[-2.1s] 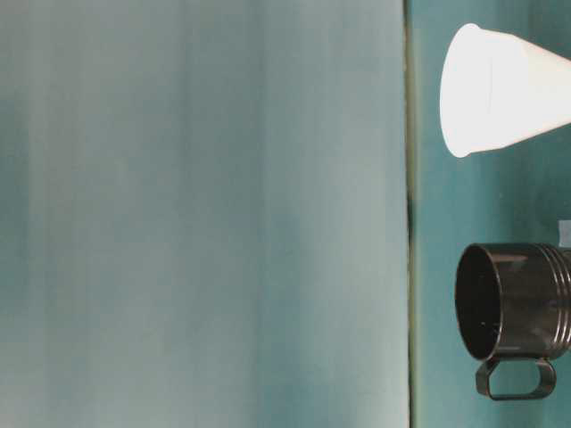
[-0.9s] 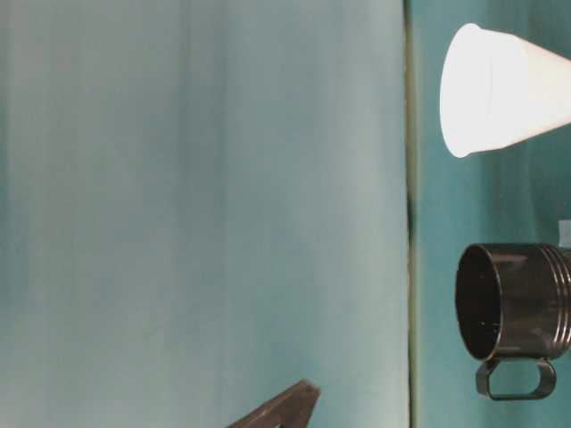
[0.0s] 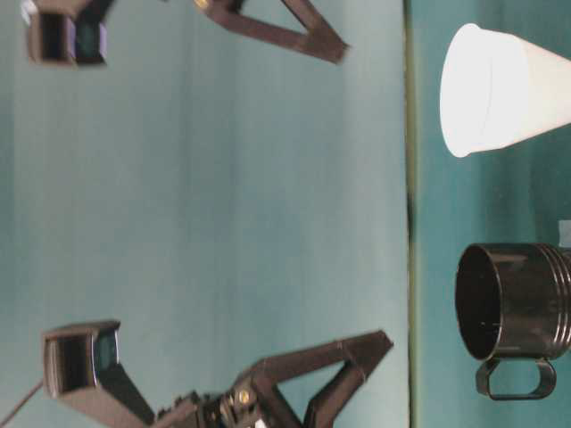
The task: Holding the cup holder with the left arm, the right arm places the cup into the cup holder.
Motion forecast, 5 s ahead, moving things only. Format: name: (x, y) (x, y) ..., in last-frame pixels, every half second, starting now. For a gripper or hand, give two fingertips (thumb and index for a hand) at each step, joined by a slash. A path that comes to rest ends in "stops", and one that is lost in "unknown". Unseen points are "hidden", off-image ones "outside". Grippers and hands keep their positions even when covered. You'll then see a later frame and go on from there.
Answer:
left gripper: (392, 342)/(387, 337) (434, 318)/(431, 312) (425, 335)/(422, 330) (415, 372)/(412, 367) (432, 392)/(429, 386) (457, 385)/(453, 379) (498, 390)/(472, 373) (540, 395)/(491, 368) (568, 377)/(509, 355) (569, 376)/(524, 356) (569, 379)/(534, 358)
right gripper: (342, 57)/(345, 51) (407, 89)/(410, 83) (430, 91)/(432, 85) (428, 95)/(431, 88) (424, 97)/(427, 91) (426, 102)/(428, 97) (449, 89)/(446, 87) (472, 75)/(464, 78) (481, 75)/(474, 79) (504, 76)/(494, 79) (517, 83)/(506, 86)

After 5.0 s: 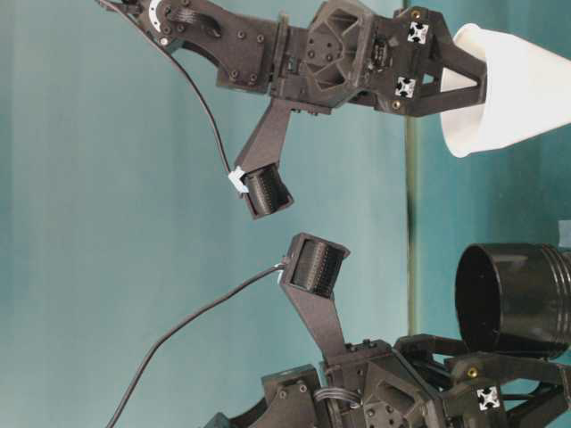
white paper cup: (507, 91) (506, 91) (505, 86) (496, 80) (436, 89) (413, 86) (453, 112) (513, 158) (540, 200) (562, 230) hidden
black cup holder with handle: (518, 309) (515, 299) (512, 297) (508, 294) (499, 273) (501, 281) (516, 306) (529, 325) (533, 333) stops
left gripper: (569, 379)/(534, 358) (569, 370)/(556, 361) (565, 370)/(554, 363) (554, 370)/(541, 363) (530, 343)/(519, 340) (524, 346)/(514, 342) (548, 374)/(521, 366) (500, 404)/(461, 385) (419, 423)/(393, 398) outside outside
right gripper: (517, 83)/(507, 86) (502, 90)/(495, 87) (484, 86)/(486, 86) (478, 77)/(475, 79) (418, 85)/(414, 88) (392, 81)/(387, 83) (408, 102)/(406, 89) (433, 83)/(433, 63) (429, 29)/(431, 22) outside outside

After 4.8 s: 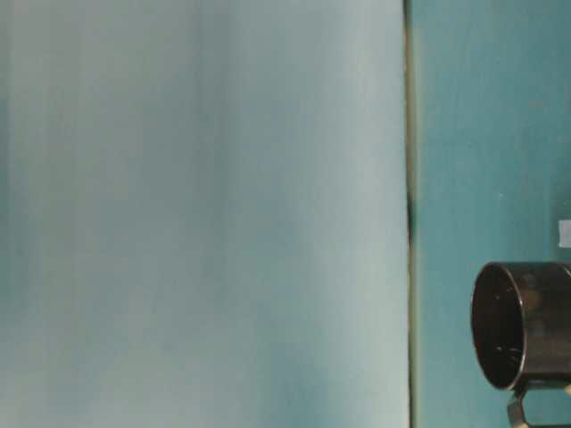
black cup holder with handle: (533, 333) (533, 332) (529, 323) (523, 316) (518, 312) (518, 310) (518, 308) (519, 309) (520, 308) (520, 307) (519, 299)
human hand: outside outside (534, 367)/(501, 379) (514, 369)/(485, 373) (507, 368)/(478, 367) (523, 371)/(494, 364) (537, 376)/(512, 362) (535, 374)/(513, 363) (535, 366)/(512, 363) (551, 296)/(477, 385) (542, 282)/(442, 334)

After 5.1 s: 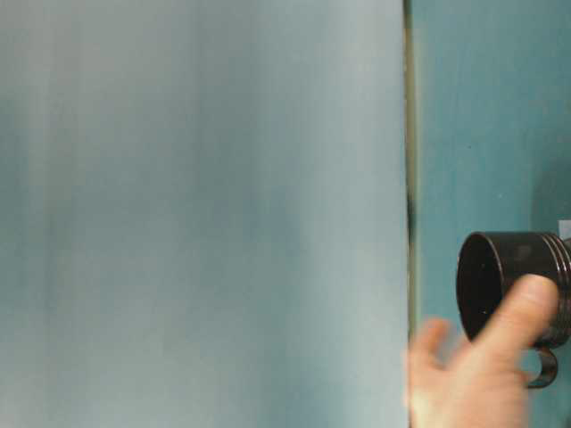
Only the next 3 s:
black cup holder with handle: (519, 298) (519, 302) (519, 306) stops
human hand: (540, 282)/(437, 325) (532, 288)/(442, 315) (523, 295)/(447, 306) (516, 301)/(451, 297) (517, 303)/(454, 292) stops

